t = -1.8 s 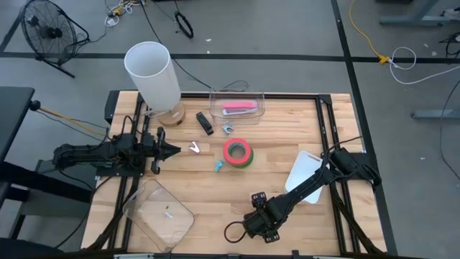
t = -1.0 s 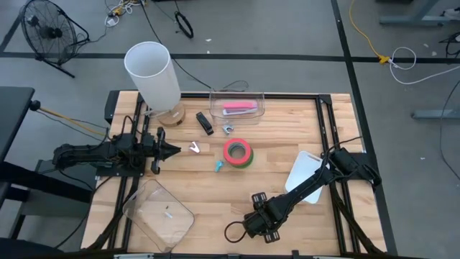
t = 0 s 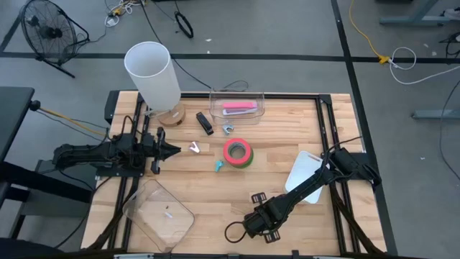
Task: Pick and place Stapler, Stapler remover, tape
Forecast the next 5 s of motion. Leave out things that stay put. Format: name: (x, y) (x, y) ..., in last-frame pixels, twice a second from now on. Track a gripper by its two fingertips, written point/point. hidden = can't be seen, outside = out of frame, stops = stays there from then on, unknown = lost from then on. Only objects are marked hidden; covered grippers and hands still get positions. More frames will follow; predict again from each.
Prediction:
robot's right gripper: (262, 223)/(260, 217) (263, 221)/(261, 216) (260, 212)/(258, 206) (266, 193)/(266, 188) (283, 177)/(283, 172) (288, 168)/(289, 163) (300, 170)/(302, 167) (305, 174)/(307, 170) (312, 180)/(314, 176) stops

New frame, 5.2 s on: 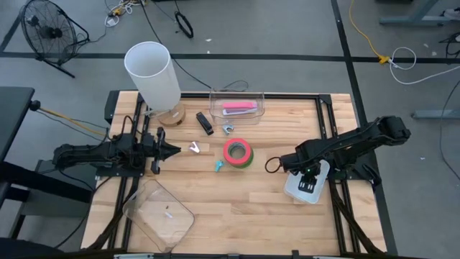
robot's right gripper: (311, 183)/(313, 176) (309, 186)/(312, 176) (308, 187)/(312, 176) (299, 185)/(301, 175) (276, 177)/(277, 170) (263, 172)/(264, 169) (262, 168)/(262, 168) (254, 156)/(254, 156) (238, 155)/(238, 155) (242, 157)/(244, 153) (242, 146)/(251, 138)

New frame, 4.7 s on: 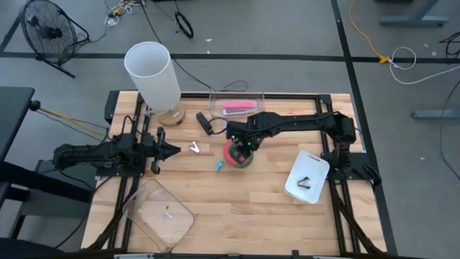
red tape roll: (237, 152) (237, 152) (237, 152) (237, 152) (237, 152) (238, 151) (237, 150) (236, 145) (240, 137) (242, 137) (237, 141)
robot's right gripper: (243, 153)/(248, 147) (241, 144)/(250, 134) (241, 145)/(249, 135) (238, 146)/(246, 136) (239, 147)/(246, 138) (241, 145)/(243, 142) (241, 145)/(243, 143) (240, 137)/(241, 136) (247, 130)/(248, 128) (248, 127)/(249, 125) (240, 133)/(241, 131)

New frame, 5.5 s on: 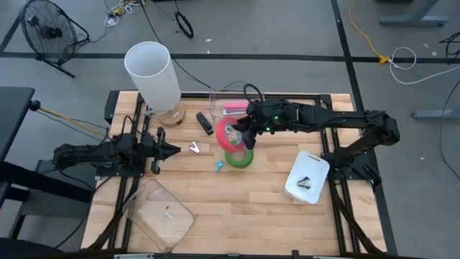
red tape roll: (231, 135) (230, 135) (228, 126) (227, 124) (226, 124) (225, 120) (224, 119) (224, 119) (224, 121) (215, 130) (207, 139)
robot's left gripper: (181, 150)/(181, 151) (181, 150)/(181, 151) (169, 136)/(168, 137) (161, 122)/(161, 124) (186, 111)/(184, 121) (212, 117)/(210, 128) (229, 124)/(227, 134) (229, 126)/(228, 132) (229, 127)/(228, 131) (229, 127)/(229, 131) (214, 144)/(212, 148)
robot's right gripper: (233, 126)/(234, 123) (231, 123)/(232, 121) (230, 115)/(231, 113) (229, 114)/(230, 112) (229, 114)/(230, 111) (227, 108)/(228, 106) (227, 109)/(228, 106) (227, 109)/(228, 106) (226, 111)/(228, 107) (225, 116)/(232, 101) (243, 108)/(250, 93)

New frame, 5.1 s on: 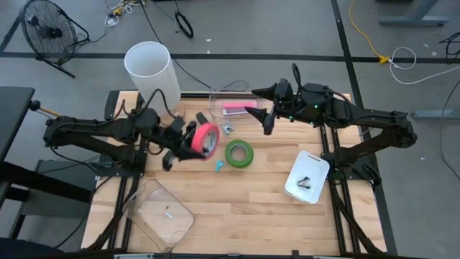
red tape roll: (206, 141) (179, 192) (159, 209) (158, 212) (155, 213) (156, 212) (155, 211) (152, 213) (147, 215) stops
robot's left gripper: (209, 153)/(206, 157) (174, 205)/(170, 208) (147, 223)/(143, 226) (150, 224)/(148, 227) (146, 223)/(143, 228) (150, 220)/(146, 228) (148, 220)/(143, 230) (148, 214)/(144, 227) (144, 217)/(140, 230) (152, 216)/(148, 229) (180, 194)/(174, 207)

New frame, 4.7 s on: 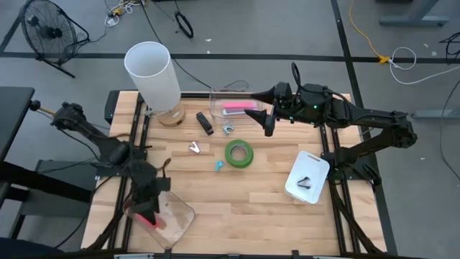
robot's left gripper: (158, 214)/(154, 225) (190, 177)/(185, 189) (205, 144)/(204, 154) (205, 125)/(207, 132) (199, 133)/(199, 141) (192, 133)/(193, 141) stops
robot's right gripper: (244, 110)/(250, 96) (244, 113)/(251, 99) (247, 121)/(252, 107) (256, 128)/(261, 113) (250, 143)/(252, 127) (244, 154)/(242, 138) (240, 168)/(236, 153) (238, 170)/(236, 156) (237, 168)/(236, 154) (240, 169)/(240, 157) (239, 167)/(239, 159)

